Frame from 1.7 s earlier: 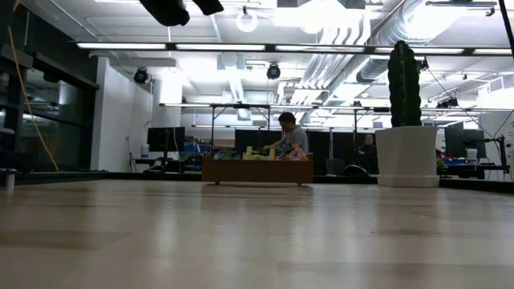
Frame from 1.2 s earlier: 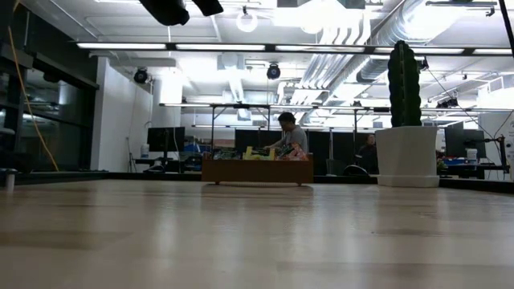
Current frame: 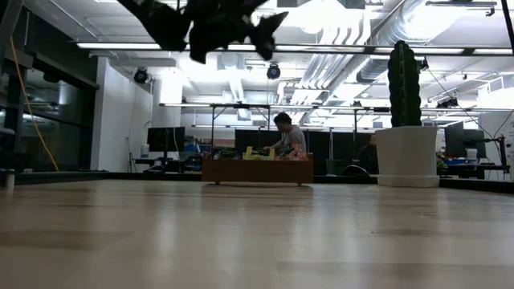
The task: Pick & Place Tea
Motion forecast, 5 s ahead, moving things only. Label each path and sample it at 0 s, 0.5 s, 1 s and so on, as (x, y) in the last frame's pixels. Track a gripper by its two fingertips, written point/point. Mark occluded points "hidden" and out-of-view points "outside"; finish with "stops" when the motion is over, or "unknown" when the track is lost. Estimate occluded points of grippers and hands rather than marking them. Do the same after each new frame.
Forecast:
orange tea bag packet: hidden hidden (295, 60) (297, 132) (288, 139) (293, 151) (293, 156) (292, 160) stops
robot's left gripper: (290, 7)/outside (257, 56)/(253, 47) (233, 55)/(229, 47) (216, 30)/(209, 21) (190, 22)/(182, 10) outside outside outside (132, 6)/outside (132, 35)/(120, 21) (134, 33)/(122, 18)
robot's right gripper: outside outside (297, 62)/(297, 62) (293, 125)/(293, 125) (285, 129)/(285, 129) (290, 144)/(290, 144) (290, 148)/(290, 148) (291, 153)/(292, 153) (287, 143)/(291, 146) (291, 65)/(294, 75) outside/(293, 14)

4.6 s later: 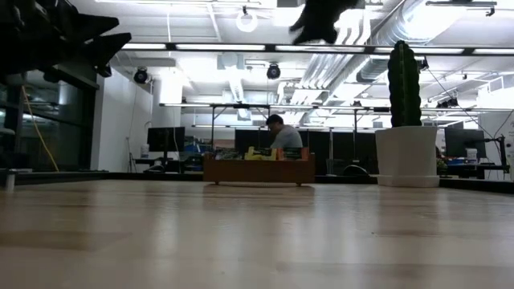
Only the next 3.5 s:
robot's left gripper: (133, 39)/(121, 25) (134, 28)/(121, 13) (133, 37)/(121, 24) (137, 57)/(127, 44) (140, 64)/(131, 51) (137, 69)/(126, 66) (134, 74)/(120, 73) (134, 74)/(120, 73)
robot's right gripper: (290, 39)/(292, 51) outside/(285, 13) (320, 5)/(322, 25) (385, 3)/(377, 26) (392, 27)/(384, 48) (395, 68)/(384, 84) stops

